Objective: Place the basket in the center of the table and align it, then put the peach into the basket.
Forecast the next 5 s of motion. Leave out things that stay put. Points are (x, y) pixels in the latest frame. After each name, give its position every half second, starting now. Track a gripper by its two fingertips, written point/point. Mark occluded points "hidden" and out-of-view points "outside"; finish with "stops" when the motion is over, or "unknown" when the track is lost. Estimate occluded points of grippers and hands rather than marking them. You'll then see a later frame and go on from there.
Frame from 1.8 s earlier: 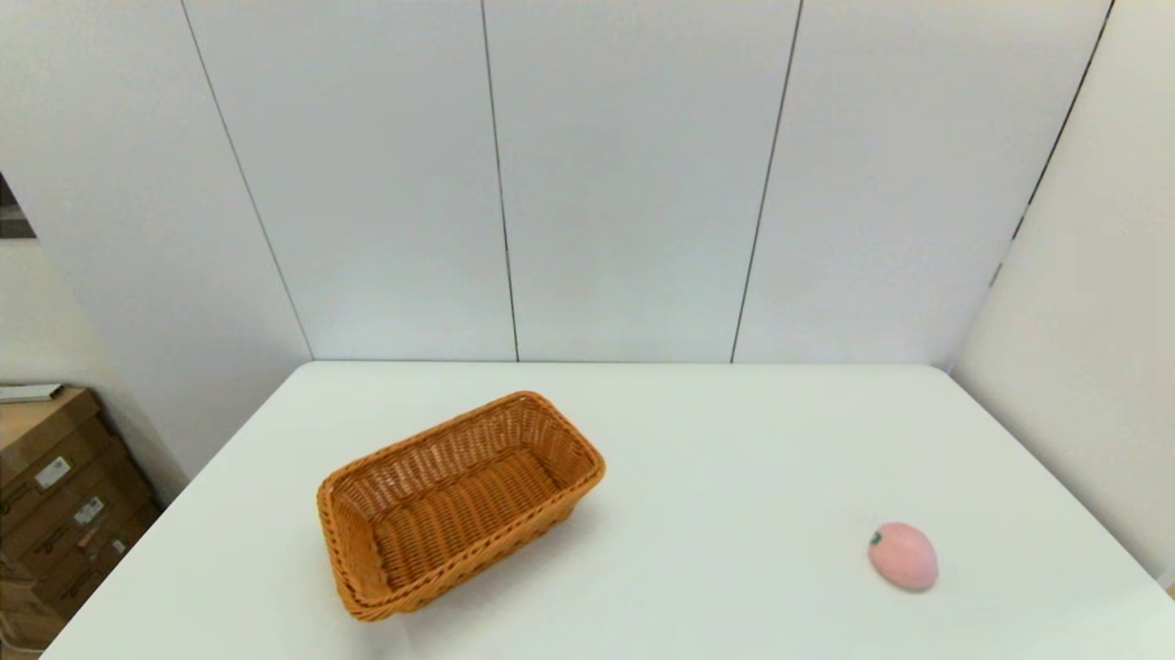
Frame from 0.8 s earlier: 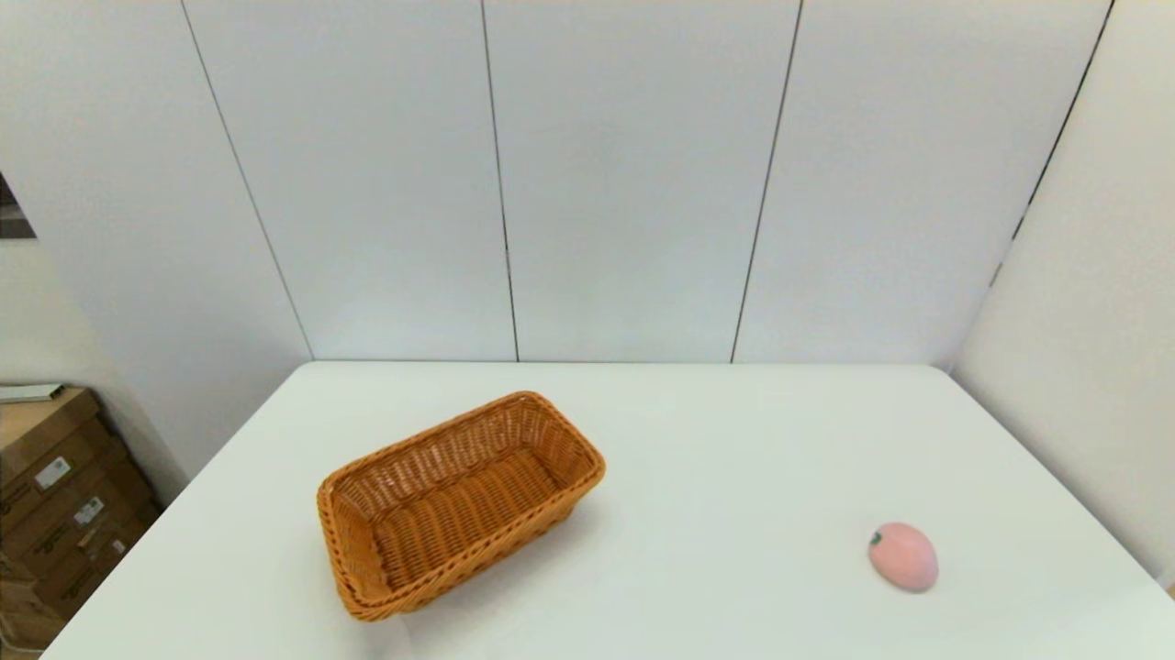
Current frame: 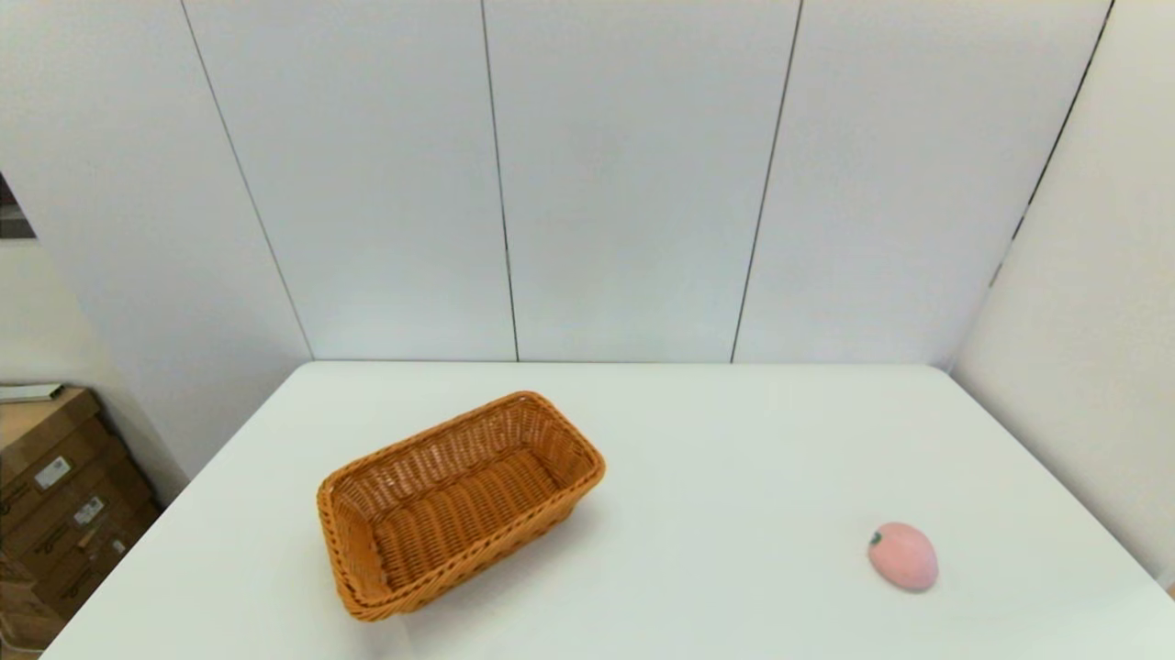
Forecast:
robot's left gripper: outside outside (23, 604)/(139, 538) (248, 583)/(347, 506) (359, 596)/(441, 522) (344, 548)/(425, 471) (260, 572)/(358, 488) (276, 587)/(368, 508) (288, 609)/(375, 533) (311, 606)/(391, 535) (347, 580)/(373, 557)

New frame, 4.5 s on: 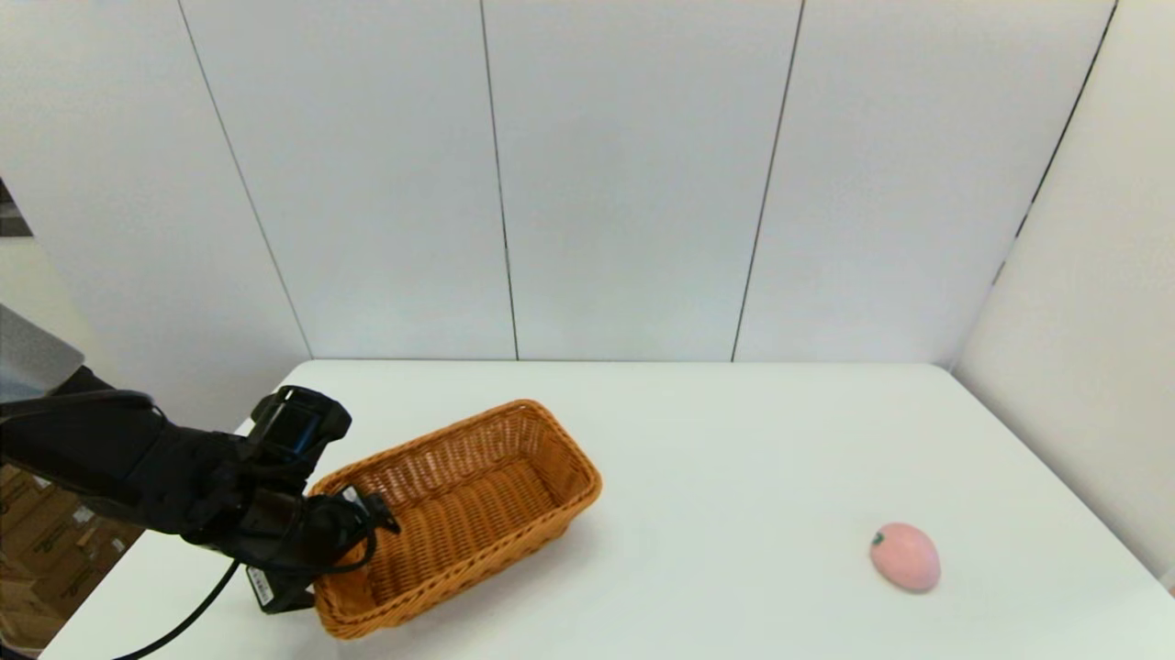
brown wicker basket: (453, 517) (461, 511) (521, 483) (582, 470) (638, 513) (630, 520) (633, 524) (636, 526) (639, 523) stops
robot's left gripper: (314, 605)/(390, 538) (352, 575)/(369, 561) (368, 532)/(378, 524) (452, 511)/(462, 504) (496, 536)/(507, 531) (502, 533)/(512, 530) (515, 537)/(524, 534) (515, 540)/(524, 537) (518, 532)/(527, 529) (520, 534)/(529, 531) (524, 542)/(534, 539)

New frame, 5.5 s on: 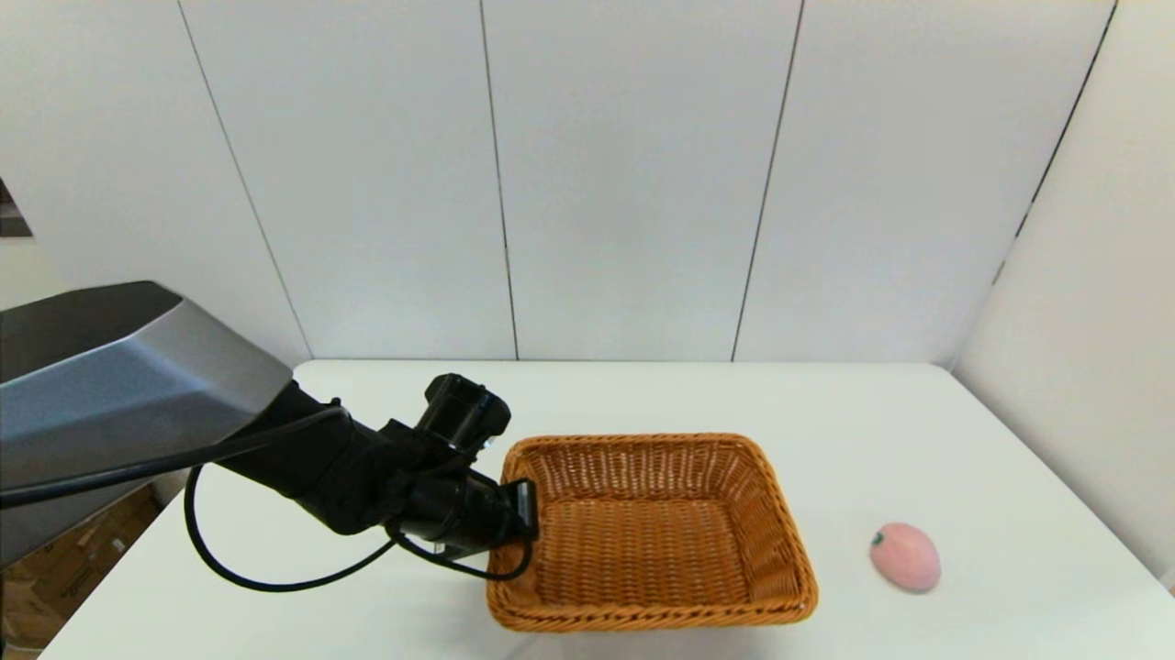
robot's left gripper: (524, 542)/(534, 539) (506, 551)/(549, 539) (487, 509)/(551, 490) (372, 408)/(451, 377) (9, 436)/(87, 416) outside outside outside stops
robot's right gripper: outside outside outside outside outside outside outside (1045, 594)/outside (1003, 600)/(1113, 586) (895, 574)/(988, 563) (889, 564)/(980, 559)

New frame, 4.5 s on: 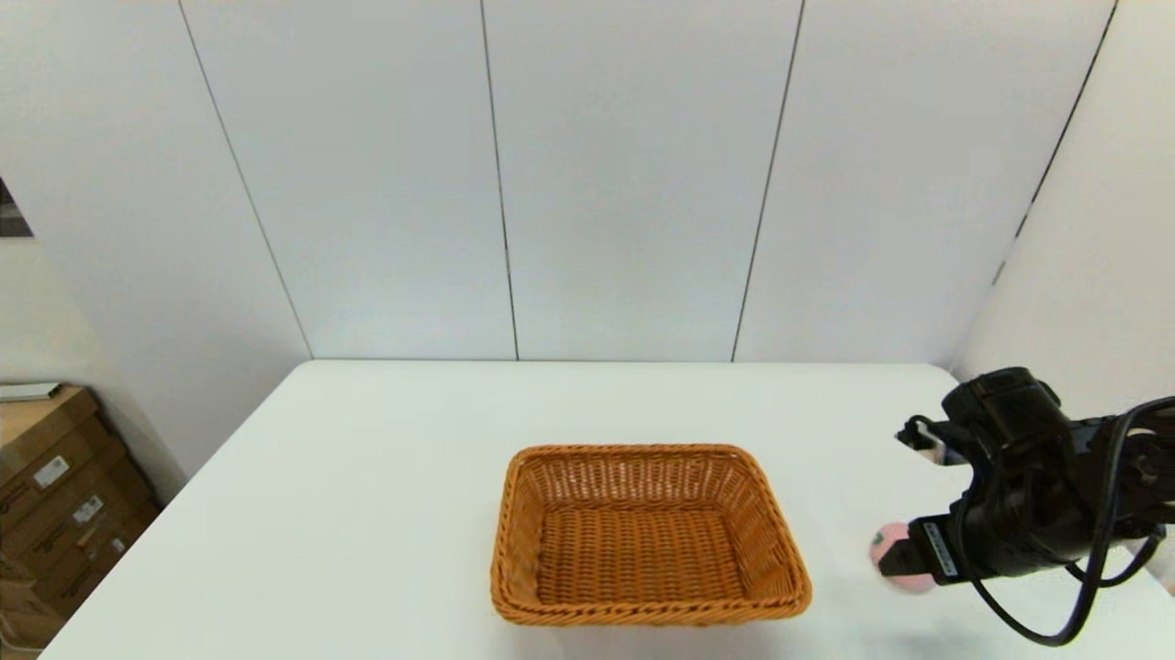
pink peach: (903, 556) (903, 556) (903, 549) (902, 543) (887, 533) (782, 505) (676, 477) (659, 534) (666, 570) stops
robot's right gripper: (893, 573)/(986, 563) (889, 564)/(980, 559) (895, 561)/(959, 560) (923, 564)/(926, 564) (905, 520)/(907, 520) (767, 416)/(769, 415) (674, 454)/(676, 453) (640, 504)/(663, 492) (643, 475)/(699, 451) (813, 344)/(898, 326) (1085, 430)/outside

